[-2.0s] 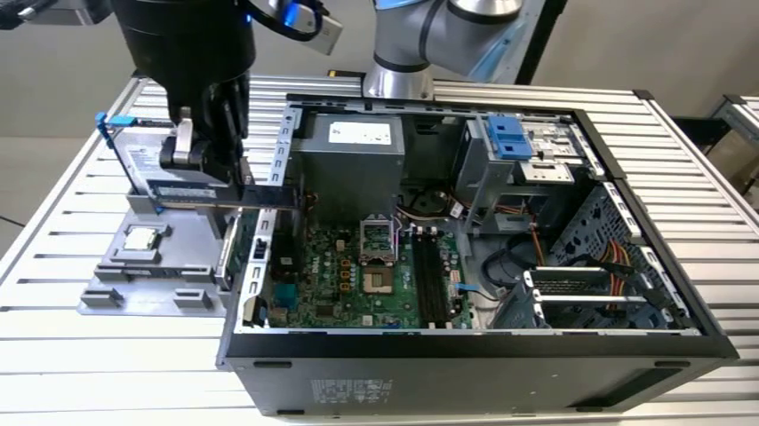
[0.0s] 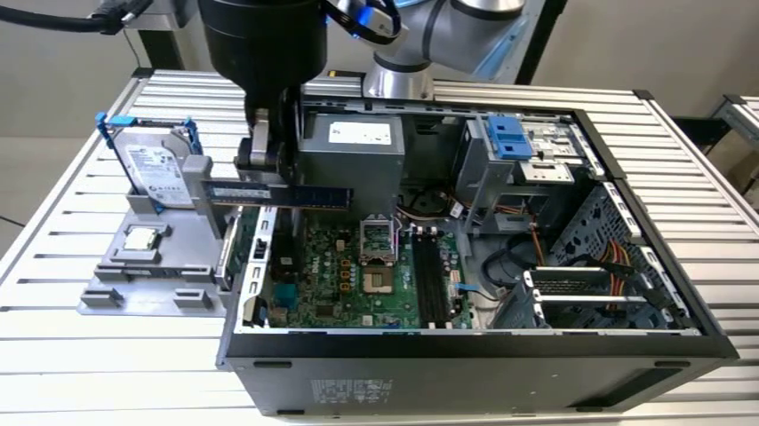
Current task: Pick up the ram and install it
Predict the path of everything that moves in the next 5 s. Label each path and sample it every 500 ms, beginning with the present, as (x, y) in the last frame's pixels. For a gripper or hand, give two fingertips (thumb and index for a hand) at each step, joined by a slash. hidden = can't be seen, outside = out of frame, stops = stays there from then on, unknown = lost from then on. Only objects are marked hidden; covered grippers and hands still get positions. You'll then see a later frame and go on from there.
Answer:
blue RAM stick: (277, 196) (289, 196) (301, 196) (315, 196) (328, 196) (343, 196) (357, 195) (369, 195) (378, 195) (385, 195) (388, 195)
gripper: (288, 195)/(288, 195) (300, 195)/(300, 195) (311, 196)/(311, 196) (322, 196)/(322, 196) (335, 196)/(335, 196) (350, 196)/(350, 196) (364, 196)/(364, 196) (378, 196)/(378, 196) (390, 196)/(390, 196) stops

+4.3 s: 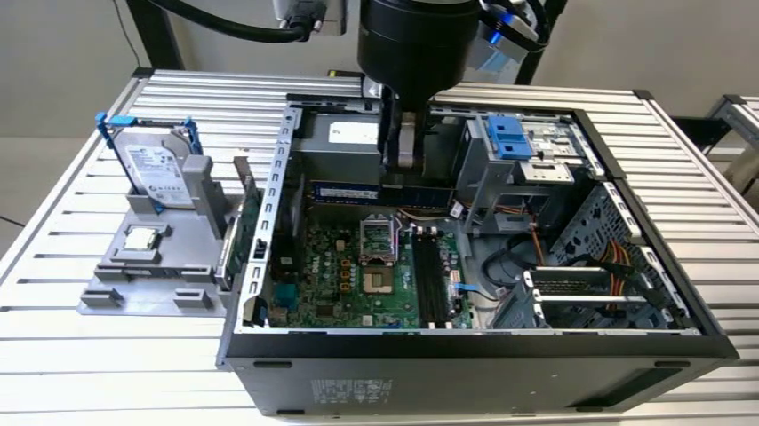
blue RAM stick: (383, 195) (387, 195) (391, 195) (398, 195) (406, 195) (415, 194) (424, 194) (432, 194) (440, 191) (448, 189) (456, 184)
gripper: (390, 196)/(390, 196) (392, 196)/(392, 196) (398, 196)/(398, 196) (405, 196)/(405, 196) (413, 196)/(413, 196) (421, 196)/(421, 196) (429, 196)/(429, 196) (438, 195)/(438, 195) (447, 193)/(447, 193) (454, 189)/(454, 189) (461, 185)/(461, 185)

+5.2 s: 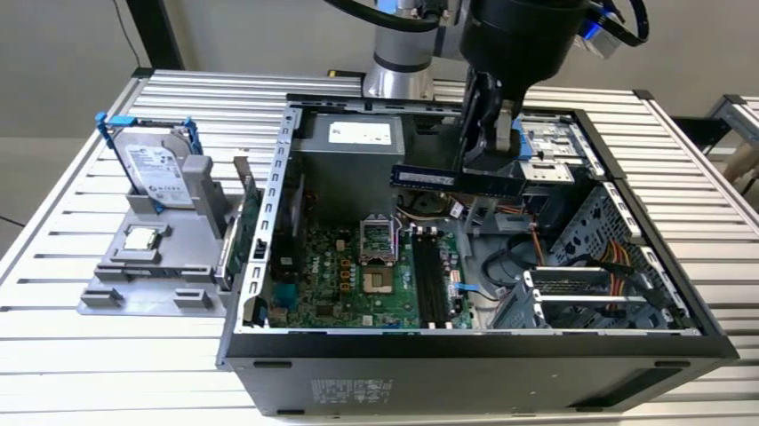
blue RAM stick: (459, 182) (463, 178) (467, 173) (470, 169) (472, 165) stops
passerby's hand: outside outside outside outside outside (122, 63)/(139, 60) (219, 66)/(235, 63) (380, 70)/(395, 68) (541, 75)/(555, 72) (622, 74)/(635, 70) (574, 77)/(562, 83)
gripper: (463, 184)/(463, 184) (467, 179)/(467, 179) (471, 175)/(471, 175) (473, 170)/(473, 170) (475, 165)/(475, 165) stops

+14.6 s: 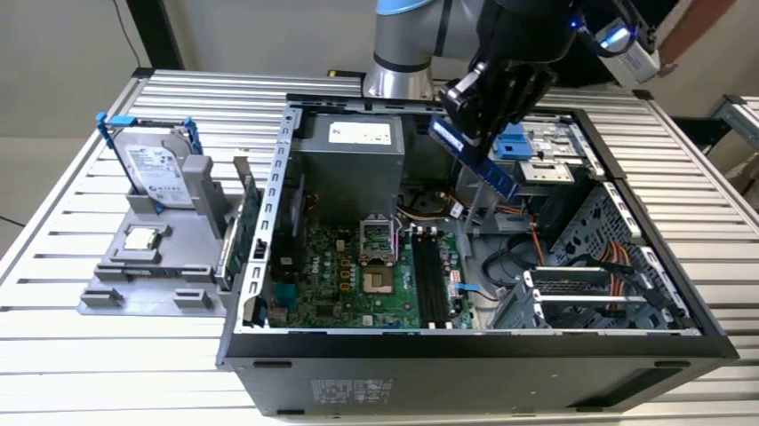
passerby's hand: outside outside outside outside outside outside outside (282, 43)/(299, 45) (204, 46)/(223, 49) outside outside

